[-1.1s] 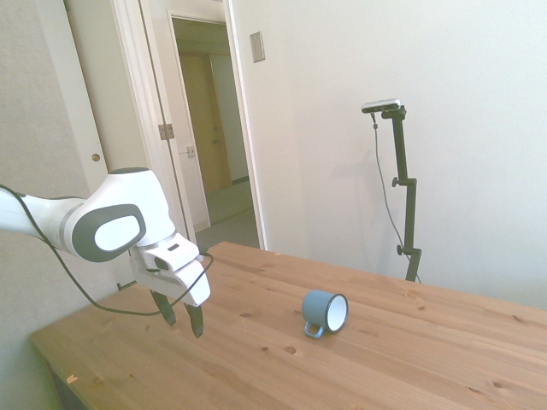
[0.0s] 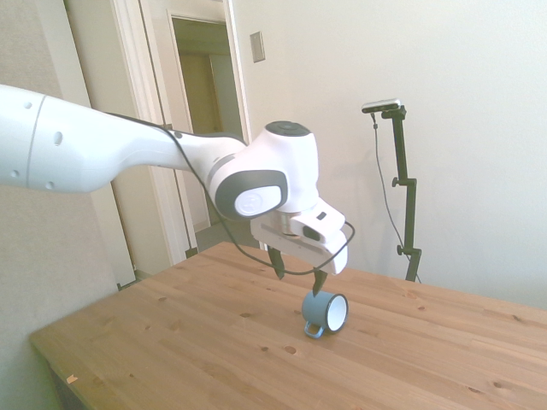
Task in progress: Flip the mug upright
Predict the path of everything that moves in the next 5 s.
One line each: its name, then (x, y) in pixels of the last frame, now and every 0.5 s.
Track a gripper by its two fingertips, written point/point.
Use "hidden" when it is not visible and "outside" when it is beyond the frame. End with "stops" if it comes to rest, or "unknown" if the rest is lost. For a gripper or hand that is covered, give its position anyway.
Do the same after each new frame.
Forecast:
blue enamel mug: (325, 313) (325, 313) (325, 313) (325, 313) (325, 313) (324, 312) (323, 312) (319, 311) (316, 308) (312, 296) (300, 278)
gripper: (316, 295)/(285, 278) (341, 292)/(307, 273) (361, 311)/(330, 286) (341, 306)/(316, 280) (336, 309)/(313, 283) (326, 306)/(304, 280) (324, 307)/(303, 280) (319, 307)/(304, 285) (313, 303)/(307, 293) (304, 287)/(304, 286) (287, 264)/(287, 264)

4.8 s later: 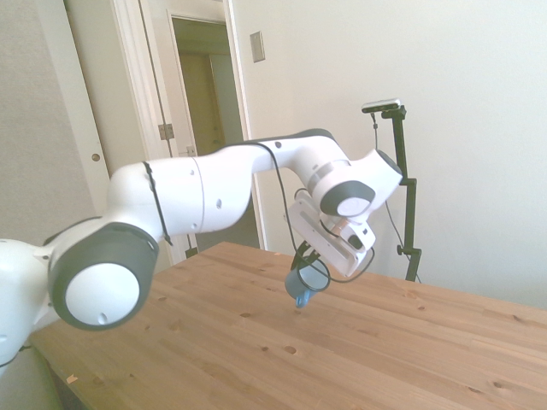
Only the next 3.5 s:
blue enamel mug: (307, 280) (289, 275) (272, 285) (256, 297) (258, 309) (264, 318) (268, 323) (268, 324)
gripper: (297, 269)/(297, 269) (277, 266)/(277, 266) (253, 284)/(253, 284) (245, 292)/(245, 292) (249, 305)/(249, 305) (255, 313)/(255, 313) (257, 315)/(257, 315) (256, 297)/(244, 293)

